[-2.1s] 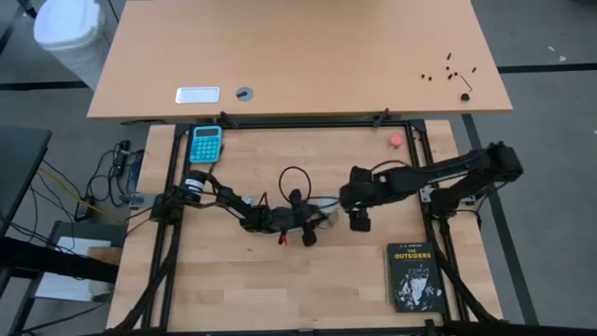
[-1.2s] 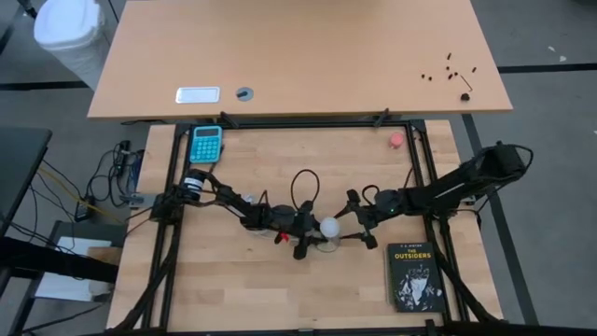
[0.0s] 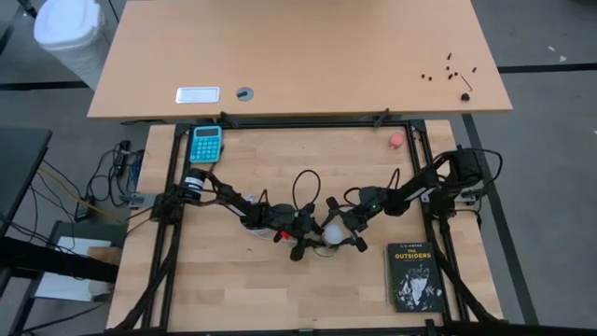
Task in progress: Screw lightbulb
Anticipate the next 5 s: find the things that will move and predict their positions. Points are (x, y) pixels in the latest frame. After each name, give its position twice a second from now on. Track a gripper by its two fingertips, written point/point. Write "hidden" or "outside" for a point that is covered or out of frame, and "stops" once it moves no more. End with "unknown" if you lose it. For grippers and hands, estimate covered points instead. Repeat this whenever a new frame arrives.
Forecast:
white lightbulb: (332, 235) (332, 235) (328, 234) (326, 231) (323, 227) (323, 225) (328, 224) (334, 222) (334, 222) (332, 223) (329, 226)
robot's right gripper: (328, 248)/(317, 230) (325, 248)/(314, 232) (321, 246)/(313, 234) (320, 245)/(313, 233) (320, 238)/(314, 226) (323, 236)/(318, 223) (329, 232)/(324, 219) (337, 236)/(332, 223) (331, 233)/(327, 220) stops

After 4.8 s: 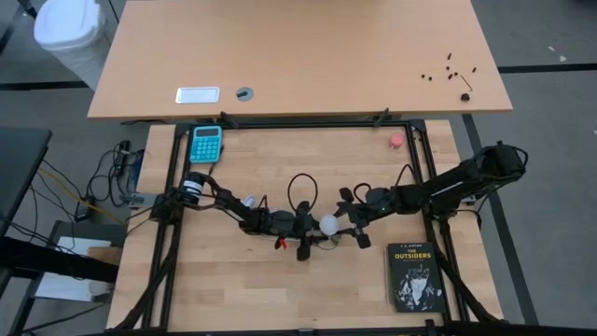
white lightbulb: (328, 226) (329, 227) (329, 227) (329, 227) (329, 227) (328, 226) (328, 226) hidden hidden hidden (371, 224)
round lightbulb socket: (326, 237) (326, 237) (326, 237) (326, 237) (326, 237) (326, 237) (326, 236) hidden hidden (341, 198) (341, 198)
robot's left gripper: (327, 230)/(327, 239) (327, 230)/(327, 239) (327, 230)/(327, 239) (327, 229)/(327, 239) (327, 229)/(327, 239) (326, 228)/(327, 241) (327, 227)/(327, 242) (327, 223)/(328, 239) (327, 220)/(329, 236) (330, 235)/(330, 253) (337, 233)/(338, 250)
robot's right gripper: (331, 233)/(327, 220) (334, 234)/(330, 221) (350, 228)/(347, 214) (341, 238)/(337, 222) (330, 239)/(326, 219) (327, 229)/(325, 210) (327, 228)/(325, 210) (330, 224)/(328, 206) (335, 217)/(335, 200) (350, 246)/(355, 230) (373, 231)/(382, 216)

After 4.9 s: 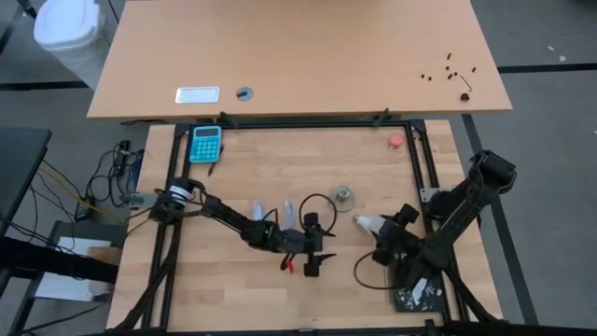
white lightbulb: (371, 224) (370, 222) (368, 220) (364, 220) (362, 221) (359, 218) (352, 204) (345, 190) (341, 185) stops
robot's left gripper: (336, 236)/(337, 253) (339, 224)/(340, 241) (338, 220)/(338, 236) (338, 220)/(339, 236) (338, 220)/(338, 236) (337, 220)/(338, 236) (334, 201)/(336, 217) (332, 193)/(333, 208) (329, 194)/(330, 209) (326, 188)/(329, 202) (335, 189)/(338, 203)
robot's right gripper: (371, 230)/(380, 216) (375, 228)/(382, 213) (365, 226)/(372, 211) (357, 224)/(364, 209) (355, 227)/(360, 213) (352, 232)/(355, 217) (352, 207)/(358, 192) (349, 198)/(353, 184) stops

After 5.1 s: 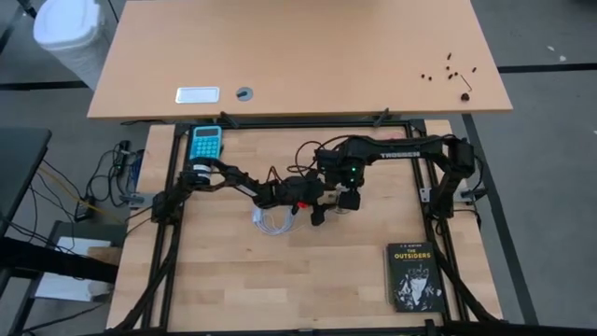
white lightbulb: (338, 188) (336, 190) (336, 191) (336, 193) (338, 194) (340, 195) (342, 195) (343, 196) (341, 198) stops
robot's left gripper: (337, 190)/(339, 204) (341, 192)/(343, 206) (342, 196)/(343, 206) (342, 197)/(344, 208) stops
robot's right gripper: (350, 202)/(352, 188) (345, 202)/(346, 188) (345, 203)/(347, 189) (347, 202)/(348, 188) (344, 208)/(345, 193) (335, 206)/(335, 188) (339, 201)/(339, 181) (366, 191)/(372, 172) (353, 192)/(359, 174) (349, 190)/(355, 172) (362, 201)/(367, 182)

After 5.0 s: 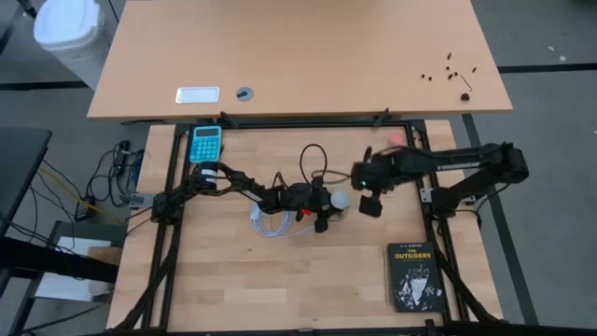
robot's right gripper: (362, 201)/(367, 182) (341, 211)/(344, 192) (330, 209)/(333, 189) (331, 208)/(333, 191) (330, 204)/(332, 190) (331, 208)/(330, 194) (334, 214)/(330, 201) (331, 216)/(329, 202) (330, 212)/(332, 197) (333, 213)/(336, 199) (337, 214)/(341, 200)

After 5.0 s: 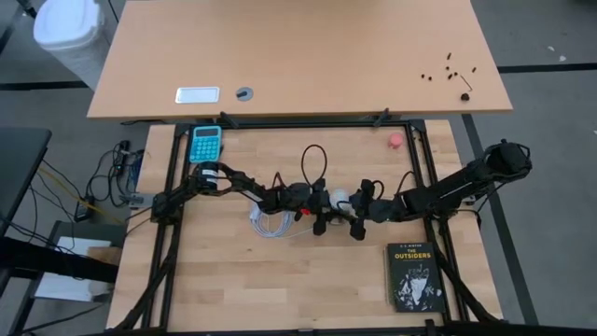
robot's left gripper: (344, 203)/(344, 214) (343, 204)/(344, 214) (344, 210)/(343, 220) (344, 216)/(341, 226) (344, 215)/(342, 225) (344, 214)/(342, 225) (343, 207)/(343, 218) (343, 203)/(344, 213) (342, 198)/(344, 209) stops
robot's right gripper: (337, 214)/(341, 200) (337, 212)/(342, 198) (333, 216)/(334, 201) (336, 217)/(333, 202) (333, 218)/(330, 202) (333, 217)/(330, 202) (330, 215)/(330, 202) (330, 208)/(334, 195) (330, 203)/(334, 191) (328, 206)/(333, 191) (324, 206)/(328, 187)

